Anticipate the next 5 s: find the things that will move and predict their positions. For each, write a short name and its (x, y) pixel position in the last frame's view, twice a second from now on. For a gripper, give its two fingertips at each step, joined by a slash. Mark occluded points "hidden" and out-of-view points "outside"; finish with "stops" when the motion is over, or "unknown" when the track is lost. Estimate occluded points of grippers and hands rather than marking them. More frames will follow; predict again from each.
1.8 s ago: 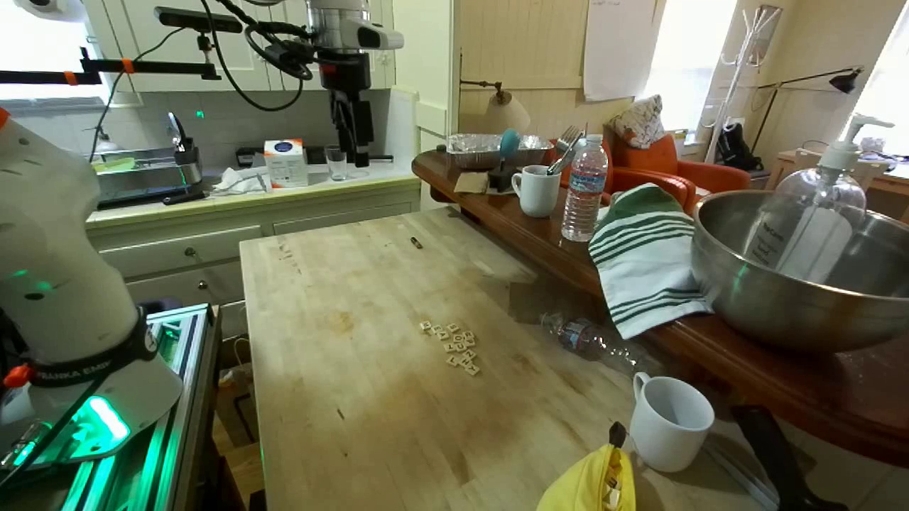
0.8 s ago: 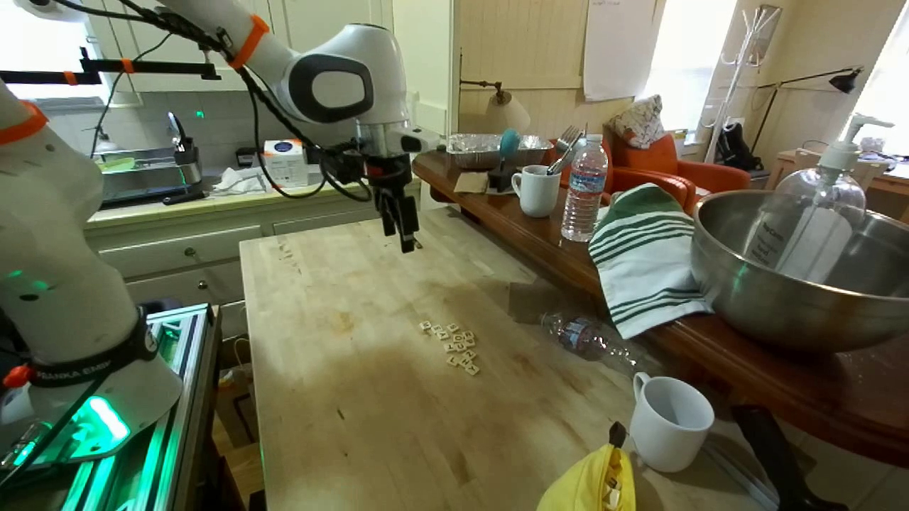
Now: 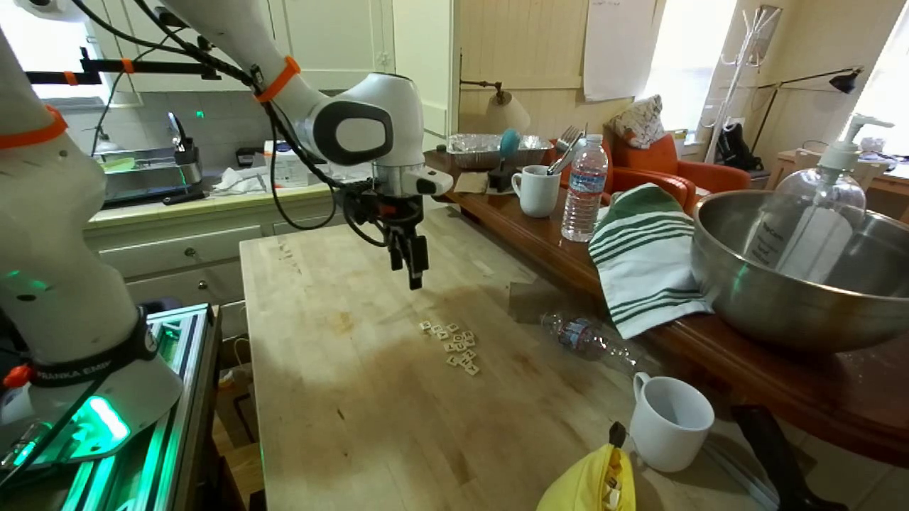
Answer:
gripper: (416, 288)/(399, 270) (435, 290)/(416, 272) (432, 305)/(413, 284) (434, 304)/(413, 284) (433, 305)/(418, 294) (427, 313)/(427, 313) (430, 322)/(430, 322) (432, 318)/(431, 318) (431, 308)/(430, 307) stops

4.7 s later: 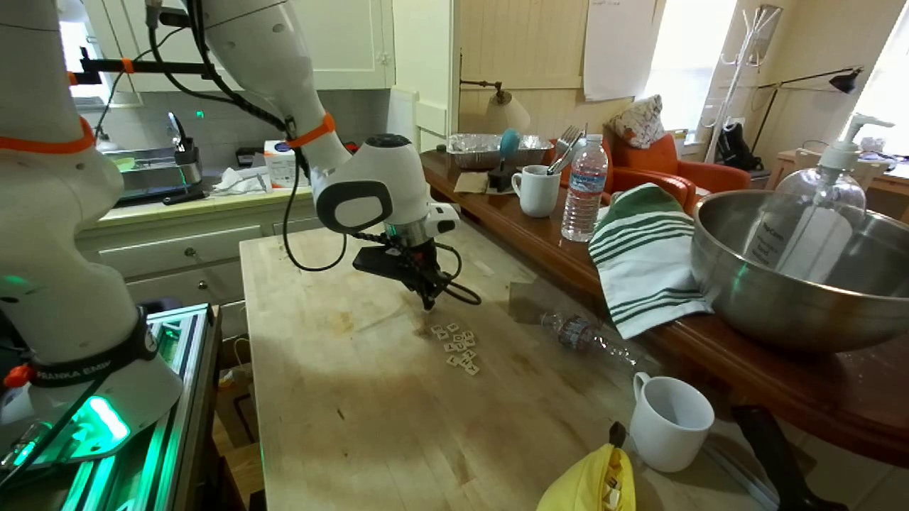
cream letter tile: (433, 331) (433, 331) (433, 331) (433, 331) hidden hidden hidden hidden (435, 314) stops
gripper: (430, 306)/(430, 305) (436, 300)/(436, 300) (441, 315)/(440, 315) (436, 326)/(436, 326) (438, 326)/(438, 326) (442, 328)/(442, 328) (442, 322)/(442, 322) (441, 317)/(441, 317) (439, 314)/(439, 314) stops

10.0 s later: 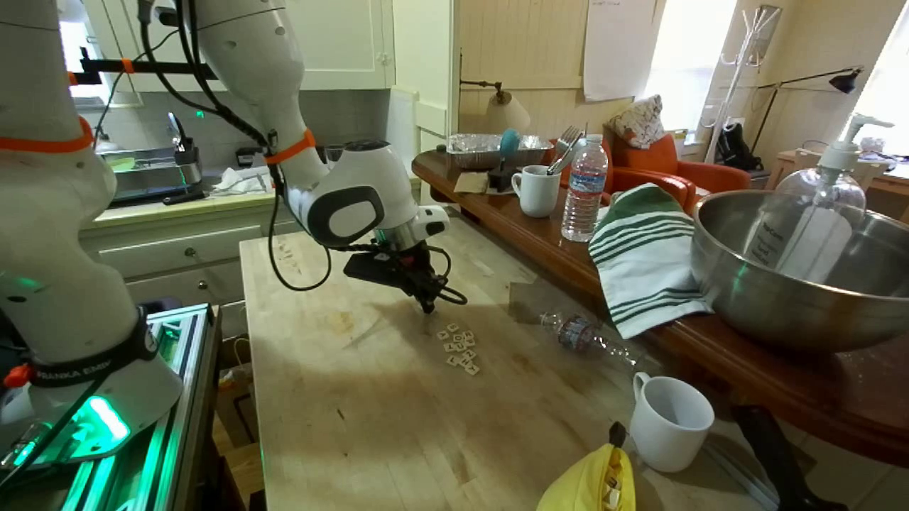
gripper: (430, 310)/(430, 309) (430, 310)/(430, 309) (431, 308)/(431, 308) (438, 303)/(437, 303) (449, 320)/(449, 320) (444, 331)/(444, 331) (440, 336)/(439, 336) (438, 330)/(438, 330) (434, 320)/(434, 320) stops

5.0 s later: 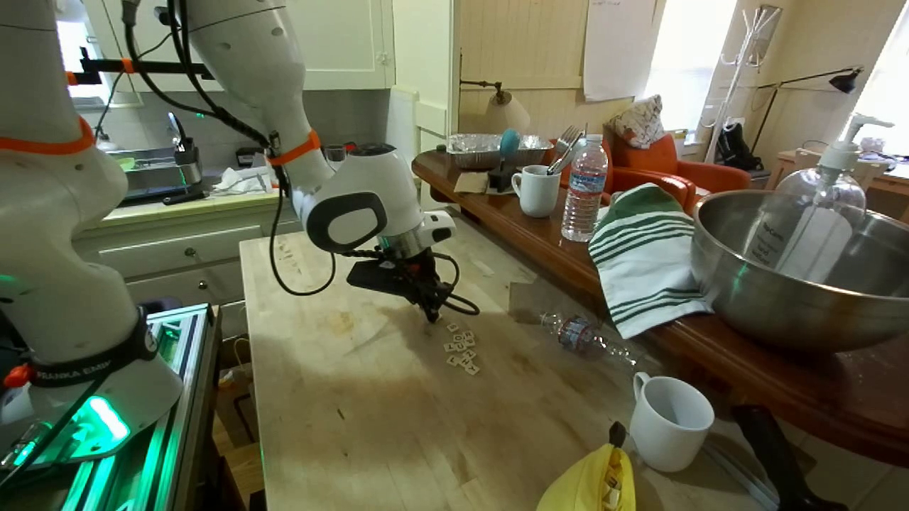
gripper: (434, 318)/(434, 318) (434, 316)/(434, 316) (434, 316)/(434, 316) (434, 316)/(434, 316) (433, 314)/(433, 314) (436, 313)/(436, 312) (453, 317)/(452, 317) (452, 334)/(452, 334) (447, 336)/(447, 336) stops

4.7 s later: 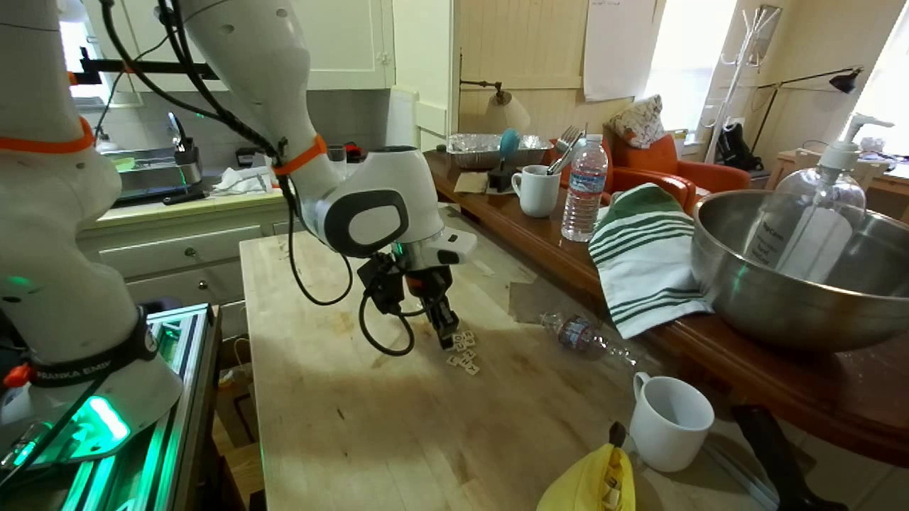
cream letter tile: (449, 346) (443, 342) (437, 338) (432, 336) (429, 339) stops
gripper: (448, 345)/(447, 345) (443, 331)/(442, 330) (437, 330)/(436, 330) (432, 333)/(431, 333) (428, 337)/(428, 337) stops

